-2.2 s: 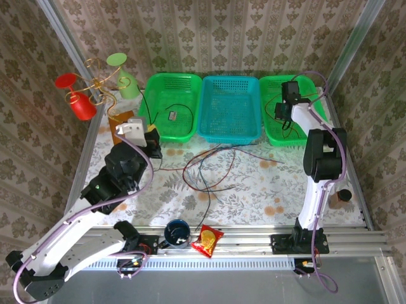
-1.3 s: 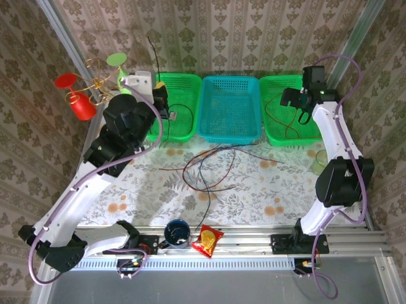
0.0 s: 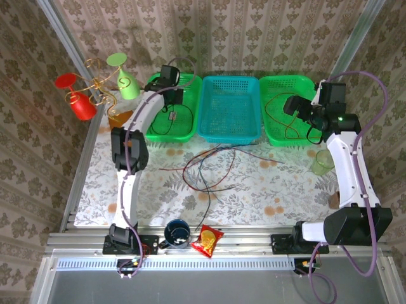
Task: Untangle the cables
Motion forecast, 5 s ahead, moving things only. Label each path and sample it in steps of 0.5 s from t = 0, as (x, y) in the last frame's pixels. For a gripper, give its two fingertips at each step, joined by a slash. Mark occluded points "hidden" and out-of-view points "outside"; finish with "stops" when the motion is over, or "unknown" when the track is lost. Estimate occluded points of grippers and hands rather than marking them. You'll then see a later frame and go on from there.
translucent green cup: (323, 162) (323, 162) (323, 162) (323, 162) (323, 162) (324, 162) (325, 162) (327, 163) (328, 166) (328, 169) (327, 172)
robot's left gripper: (174, 98)/(174, 98) (170, 116)/(181, 115) (170, 90)/(188, 90) (176, 95)/(194, 96) (177, 96)/(196, 98) (180, 96)/(198, 99) (183, 97)/(201, 100) (186, 99)/(204, 103) stops
robot's right gripper: (290, 105)/(313, 114) (292, 102)/(315, 112) (309, 109)/(325, 129) (323, 122)/(326, 138) (331, 127)/(332, 140) (341, 135)/(339, 151) (340, 132)/(337, 148) (337, 134)/(333, 147) (335, 141)/(333, 147) (337, 140)/(337, 141) (339, 134)/(335, 146)

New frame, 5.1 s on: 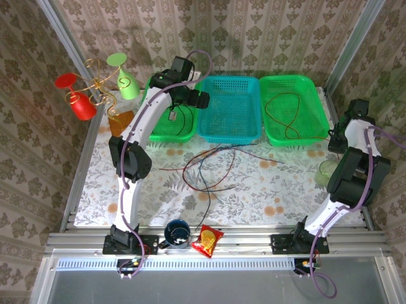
red cable: (289, 120) (289, 119) (289, 118) (285, 116) stops
robot's left gripper: (186, 99)/(204, 103) (186, 99)/(204, 103) (186, 99)/(204, 103) (185, 100)/(204, 104) (175, 102)/(194, 105) (171, 104)/(190, 107) (171, 128)/(191, 132) (170, 158)/(189, 159) (151, 154)/(170, 151) (143, 159)/(162, 154) (157, 162)/(176, 160)
robot's right gripper: (338, 135)/(334, 147) (332, 143)/(331, 144) (333, 134)/(333, 135) (301, 100)/(301, 100) (287, 125)/(287, 125) (296, 104)/(308, 120) (273, 121)/(293, 132) (228, 174)/(241, 174) (207, 186)/(215, 186) (203, 187)/(209, 186) (208, 184)/(208, 184)

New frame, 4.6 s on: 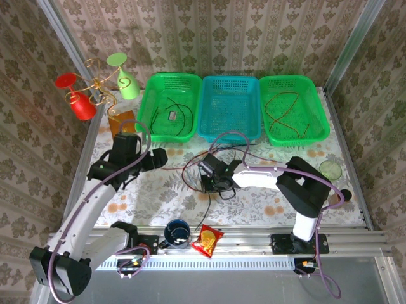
black cable: (212, 174) (213, 171) (216, 168) (216, 163) (212, 159) (203, 153) (204, 153) (204, 153) (202, 136) (212, 124) (221, 111)
blue cable: (214, 167) (215, 165) (218, 162) (218, 159) (214, 157) (208, 156) (209, 156) (209, 156) (223, 147) (243, 131) (262, 114)
robot's left gripper: (144, 161)/(163, 156) (163, 163)/(181, 161) (185, 172)/(199, 174) (196, 185)/(209, 189) (204, 177)/(204, 177) (193, 157)/(193, 157) (196, 155)/(196, 155) (196, 155)/(196, 155) (190, 134)/(190, 134) (186, 97)/(186, 97) (170, 101)/(171, 101)
robot's right gripper: (205, 187)/(208, 186) (207, 179)/(208, 179) (215, 169)/(215, 170) (213, 162)/(214, 162) (210, 153)/(222, 157) (222, 159)/(233, 157) (208, 156)/(219, 151) (200, 156)/(201, 155) (221, 141)/(222, 141) (254, 103)/(254, 103) (281, 97)/(282, 97)

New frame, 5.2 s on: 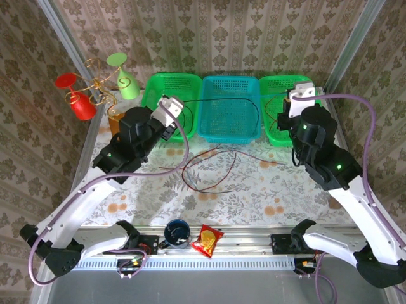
black cable: (225, 106) (219, 105) (209, 105) (165, 109) (109, 114) (128, 105) (145, 88) (156, 57) (173, 49) (189, 82) (191, 105)
blue cable: (270, 108) (280, 110) (289, 112) (301, 117) (318, 124) (313, 118) (307, 110) (304, 104) (307, 103) stops
robot's left gripper: (170, 105)/(170, 105) (155, 99)/(155, 99) (129, 101)/(129, 101) (91, 106)/(91, 106) (84, 108)/(84, 108) (100, 84)/(100, 84) (119, 41)/(119, 41) (130, 20)/(130, 20) (128, 7)/(128, 7) (179, 81)/(179, 81) (159, 101)/(159, 101)
robot's right gripper: (291, 96)/(292, 96) (316, 105)/(316, 105) (328, 112)/(329, 112) (334, 117)/(335, 117) (331, 118)/(332, 118) (326, 111)/(327, 111) (320, 103)/(321, 103) (316, 96)/(316, 96) stops

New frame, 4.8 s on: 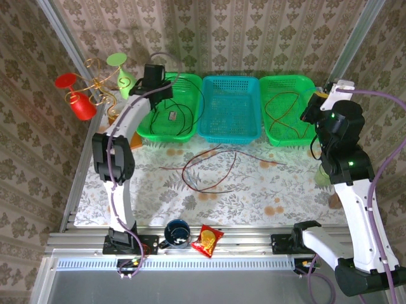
black cable: (192, 101) (190, 111) (178, 113) (174, 115) (172, 115) stops
blue cable: (308, 103) (308, 103) (306, 103) (303, 95) (281, 82) (240, 99) (226, 111) (228, 114) stops
robot's left gripper: (165, 90)/(165, 90) (163, 106)/(163, 106) (149, 111)/(149, 111) (148, 106)/(169, 110) (159, 100)/(182, 106) (163, 128)/(187, 133) (160, 148)/(184, 151) (159, 146)/(184, 149) (164, 155)/(188, 159) (170, 167)/(192, 172) (170, 170)/(193, 175)
robot's right gripper: (318, 93)/(319, 94) (317, 93)/(318, 94) (314, 93)/(315, 94) (315, 89)/(315, 90) (296, 62)/(297, 62) (248, 56)/(248, 56) (236, 115)/(237, 115) (231, 92)/(254, 92) (241, 134)/(264, 135) (239, 177)/(256, 179) (229, 186)/(240, 188)

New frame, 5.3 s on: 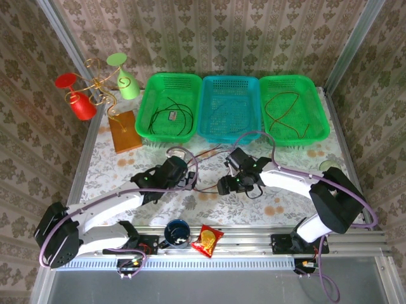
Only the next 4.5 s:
black cable: (200, 173) (200, 173) (200, 173) (200, 172) (201, 170) (203, 167) (204, 165) (204, 165) (204, 165) (201, 163)
robot's left gripper: (169, 170)/(191, 175) (164, 168)/(187, 171) (160, 170)/(183, 173) (161, 171)/(184, 173) (167, 168)/(187, 174) (185, 165)/(198, 186) (200, 164)/(208, 187) (207, 167)/(212, 182) (215, 174)/(216, 176) (209, 163)/(209, 163)
robot's right gripper: (221, 190)/(236, 188) (218, 191)/(227, 183) (217, 197)/(225, 189) (219, 195)/(219, 195) (215, 195)/(215, 194) (219, 180)/(220, 180) (223, 177)/(223, 177) (222, 180)/(222, 179) (220, 180)/(220, 180) (229, 165)/(241, 163)

